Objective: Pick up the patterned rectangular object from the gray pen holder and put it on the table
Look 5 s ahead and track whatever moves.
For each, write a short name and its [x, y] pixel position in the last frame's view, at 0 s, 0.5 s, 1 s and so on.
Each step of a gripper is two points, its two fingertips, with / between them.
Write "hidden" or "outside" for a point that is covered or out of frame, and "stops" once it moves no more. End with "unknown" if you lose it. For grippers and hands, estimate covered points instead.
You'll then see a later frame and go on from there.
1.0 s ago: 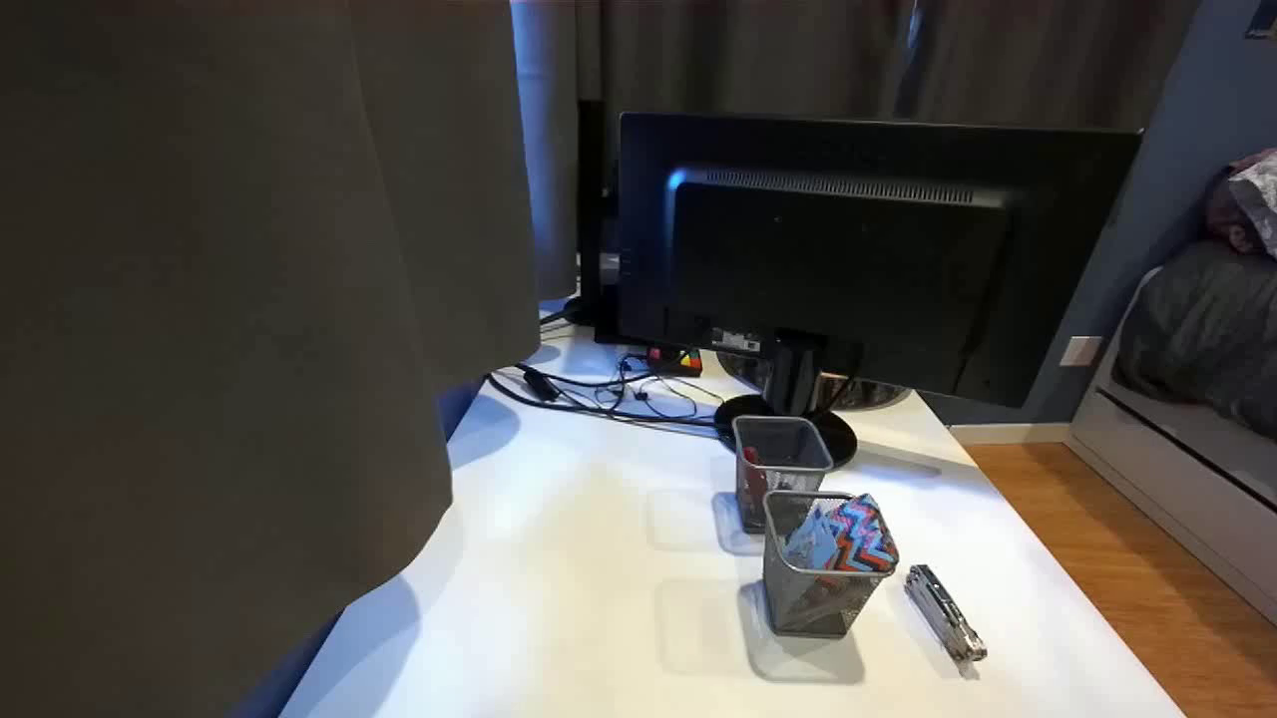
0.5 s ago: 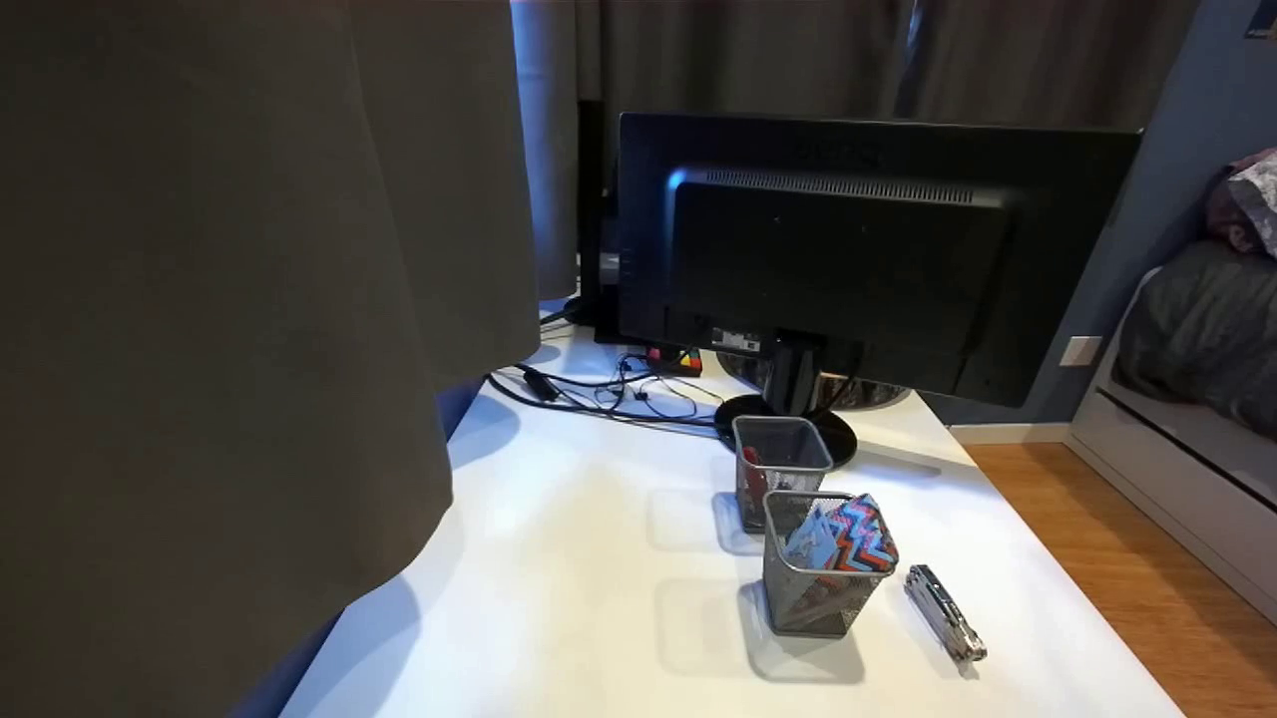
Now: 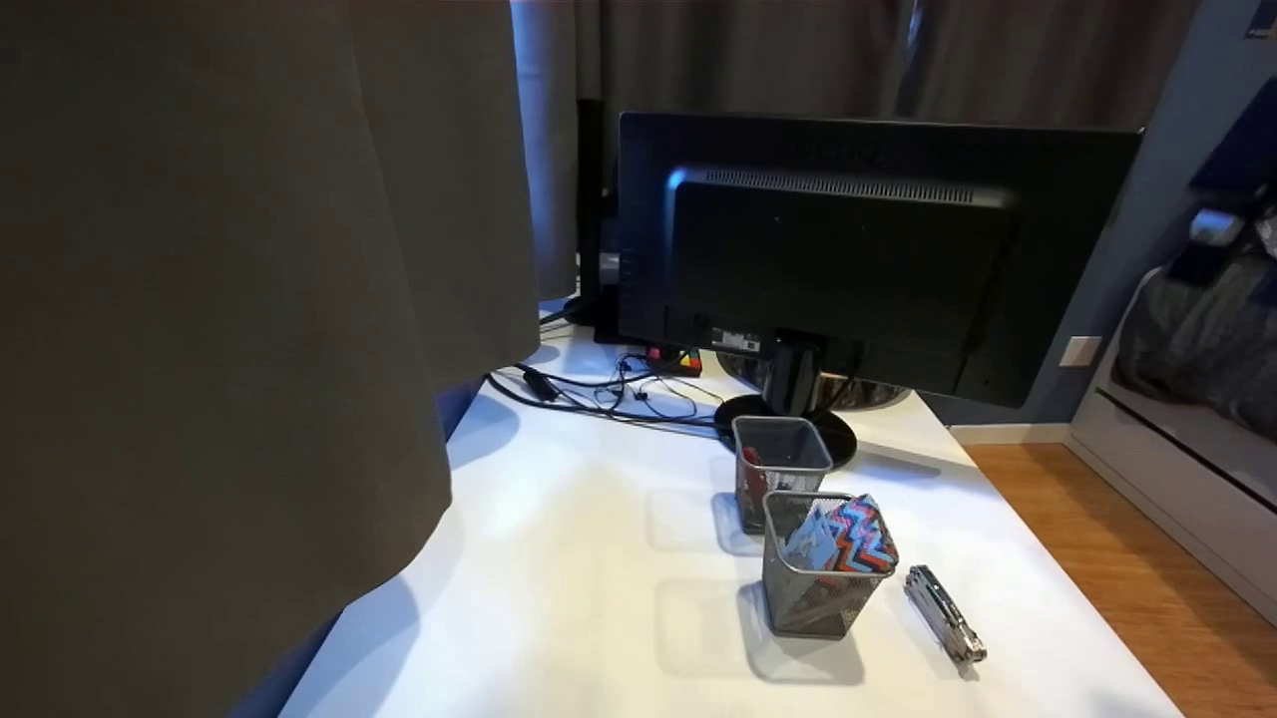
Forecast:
zigzag-patterned rectangular pouch: [840, 556] [840, 556] [840, 556] [840, 556] [840, 556] [840, 556] [838, 556] [836, 558] [854, 578] [861, 582] [860, 528]
gray mesh pen holder: [824, 564] [824, 564] [824, 564] [824, 564] [824, 564] [824, 564] [822, 563] [820, 566] [836, 586] [845, 590] [832, 585]
light blue packet: [806, 558] [806, 558] [806, 558] [806, 558] [806, 558] [806, 558] [803, 557] [800, 560] [814, 584] stops
gripper: [1271, 300]/[1191, 281] [1180, 383]/[1100, 372] [1045, 473]/[956, 457] [933, 504]/[864, 487] [891, 531]/[858, 520] [896, 547]/[856, 533] [885, 548]/[866, 541] [882, 545]/[863, 539] [899, 567]/[878, 560] [909, 572]/[894, 568] [907, 548]/[892, 544]

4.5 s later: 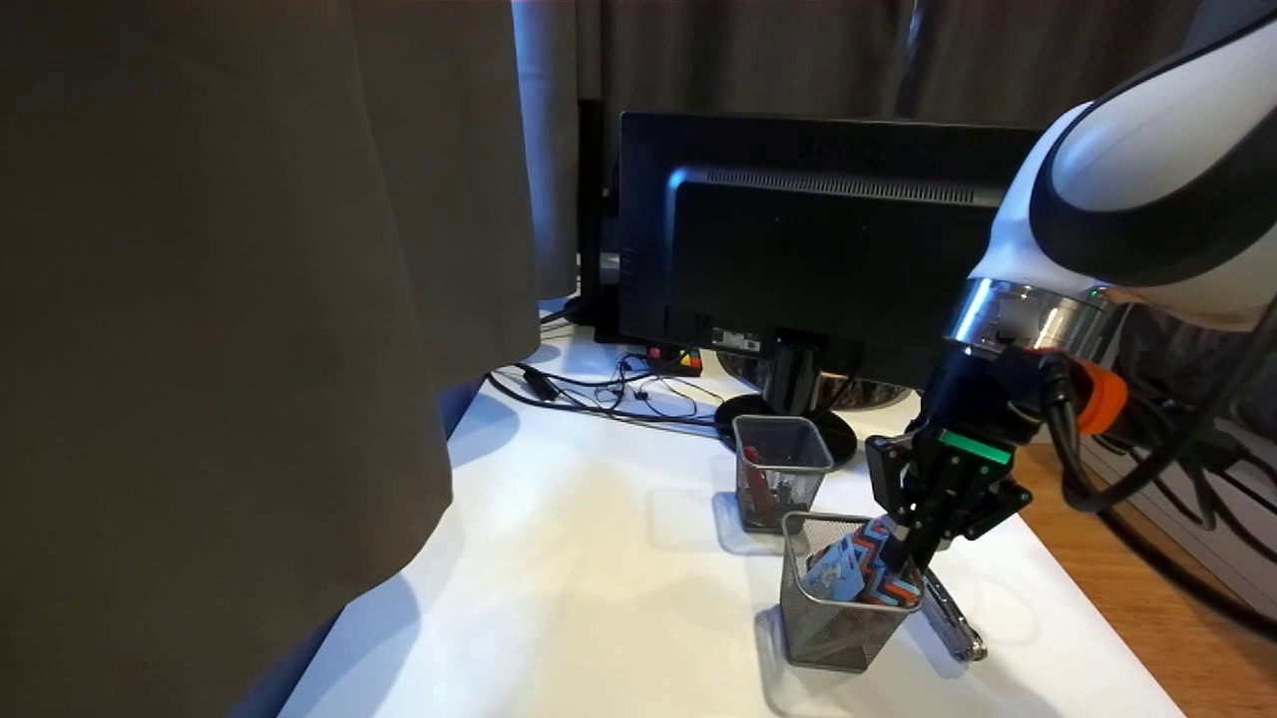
zigzag-patterned rectangular pouch: [862, 582] [860, 524] [858, 466] [856, 415] [865, 403] [935, 433] [995, 458] [1019, 470] [995, 474] [954, 492] [922, 502]
gray mesh pen holder: [846, 590] [831, 585] [816, 579] [804, 574] stops
gripper: [909, 572]/[894, 567] [906, 542]/[892, 538] [914, 439]/[900, 434] [893, 394]/[880, 389] [907, 389]/[894, 384] [1007, 432]/[993, 425] [1050, 450]/[1037, 444] [1070, 467]/[1057, 461] [1042, 472]/[1032, 466] [995, 494]/[986, 489] [959, 505]/[950, 500]

